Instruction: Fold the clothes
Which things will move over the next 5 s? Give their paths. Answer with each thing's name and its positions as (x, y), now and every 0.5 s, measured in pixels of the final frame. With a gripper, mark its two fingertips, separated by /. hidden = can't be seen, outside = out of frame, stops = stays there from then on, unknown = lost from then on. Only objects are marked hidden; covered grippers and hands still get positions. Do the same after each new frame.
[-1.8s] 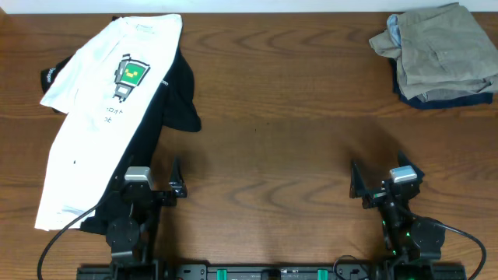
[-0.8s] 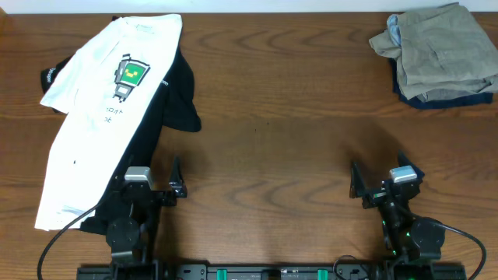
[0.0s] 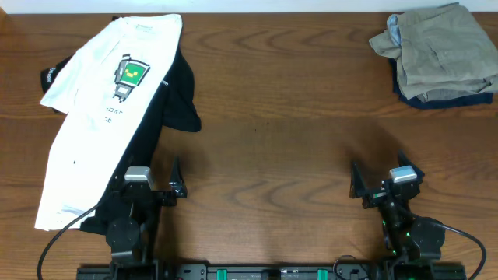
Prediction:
robot's left gripper: (136, 159)/(178, 161) (136, 159)/(178, 161) (142, 160)/(183, 164) (139, 137)/(181, 140) (136, 101)/(176, 99) (133, 68)/(174, 66) (133, 42)/(171, 39) (157, 46)/(190, 44) (159, 48)/(189, 45) (159, 39)/(179, 37) (159, 56)/(177, 53)
robot's right gripper: (353, 160)/(395, 151) (355, 159)/(398, 151) (345, 164)/(384, 152) (350, 127)/(391, 115) (343, 78)/(381, 69) (321, 70)/(356, 55) (320, 72)/(355, 57) (322, 76)/(354, 63) (319, 80)/(350, 69) (319, 77)/(350, 66) (319, 76)/(350, 65)

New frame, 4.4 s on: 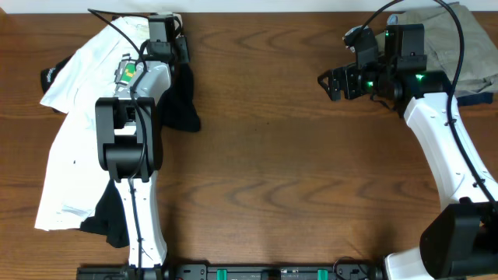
white printed t-shirt: (104, 111) (104, 111) (104, 111) (104, 111) (104, 111) (104, 111) (103, 111) (109, 106) (154, 93) (221, 78) (248, 86)
robot's left gripper: (159, 43)/(179, 41) (159, 45)/(177, 43) (153, 55)/(171, 52) (156, 62)/(174, 61) (157, 62)/(173, 62) (158, 58)/(165, 58) (158, 51)/(159, 51) (136, 8)/(137, 8) outside outside (266, 16)/(267, 16)
robot's right gripper: (319, 79)/(350, 68) (319, 76)/(350, 65) (319, 75)/(350, 64) (313, 76)/(344, 65) (313, 76)/(344, 65) (313, 74)/(344, 62) (313, 74)/(344, 62) (312, 74)/(343, 63) (312, 73)/(344, 62) (330, 85)/(366, 70) (341, 98)/(377, 86)

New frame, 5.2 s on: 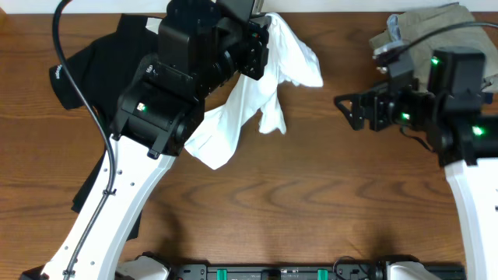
white printed t-shirt: (250, 87) (250, 87) (251, 87) (259, 80) (267, 89) (272, 100) (273, 114) (281, 121) (286, 120) stops
robot's left gripper: (268, 16)/(269, 17) (268, 15)/(269, 16) (268, 16)/(269, 16) (222, 10)/(223, 10) (177, 9)/(179, 9) (194, 30)/(195, 30) (203, 35)/(205, 35) (200, 37)/(206, 38) (251, 86)/(256, 87) (270, 136)/(276, 139) (262, 157)/(273, 164)
robot's right gripper: (333, 99)/(364, 86) (295, 114)/(313, 98) (271, 114)/(273, 110) (327, 88)/(327, 88) (375, 83)/(375, 83) (359, 79)/(359, 79) (337, 72)/(337, 72) (337, 73)/(337, 73) (354, 70)/(354, 70) (358, 72)/(358, 72) (357, 74)/(357, 74)

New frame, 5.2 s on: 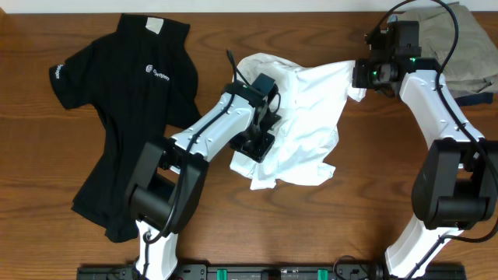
white printed t-shirt: (289, 120) (289, 119) (290, 117) (282, 107) (266, 86) (263, 76) (274, 82) (279, 85) stops
robot's left gripper: (255, 154)/(268, 161) (268, 170)/(270, 172) (259, 162)/(260, 162) (214, 86)/(215, 86) (162, 51)/(163, 51) (161, 26)/(163, 26) (191, 73)/(192, 73) (247, 115)/(253, 118) (270, 122)/(278, 125) (267, 107)/(279, 109) (267, 112)/(276, 112)
robot's right gripper: (357, 74)/(357, 74) (358, 74)/(358, 74) (358, 74)/(358, 74) (360, 77)/(360, 77) (375, 84)/(375, 84) (373, 87)/(373, 87) stops

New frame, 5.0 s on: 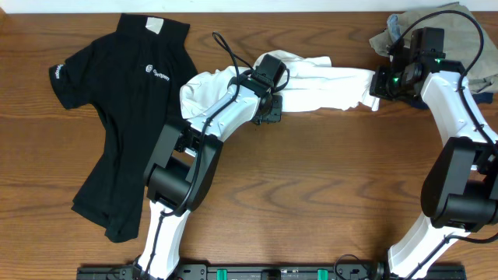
white printed t-shirt: (279, 85) (279, 85) (278, 83) (281, 83) (285, 80) (289, 81) (287, 92) (289, 68) (301, 18) (292, 63) (284, 82)
robot's left gripper: (267, 112)/(276, 112) (264, 107)/(278, 108) (269, 103)/(271, 104) (254, 111)/(254, 111) (195, 69)/(196, 69) (138, 45)/(139, 44) (120, 35)/(121, 35) outside outside (146, 76)/(147, 76) (146, 120)/(147, 119)
robot's right gripper: (372, 88)/(372, 88) (372, 87)/(372, 87) (372, 87)/(372, 87) (372, 87)/(372, 87) (377, 84)/(377, 84) (407, 57)/(407, 57) (439, 51)/(439, 51) outside outside (374, 69)/(374, 69) (364, 102)/(364, 102)

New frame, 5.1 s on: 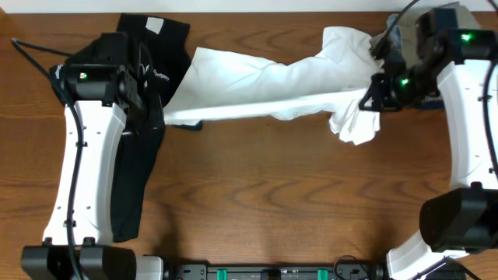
white printed t-shirt: (283, 84) (277, 105) (272, 126) (272, 126) (272, 126) (272, 126) (274, 127) (281, 129) (287, 131) stops
robot's left gripper: (147, 127)/(148, 126) (156, 172)/(157, 172) (142, 177)/(155, 173) (135, 165)/(148, 159) (135, 162)/(148, 157) (135, 162)/(148, 157) (135, 161)/(148, 155) (135, 158)/(148, 152) (135, 157)/(148, 152) (136, 151)/(149, 146) (167, 98)/(190, 94)
robot's right gripper: (359, 109)/(359, 109) (350, 159)/(350, 159) (348, 169)/(365, 171) (358, 168)/(375, 173) (347, 169)/(356, 173) (340, 178)/(351, 183) (345, 189)/(345, 189) (383, 174)/(383, 174) (403, 192)/(403, 192) (377, 175)/(409, 192) (366, 132)/(404, 141)

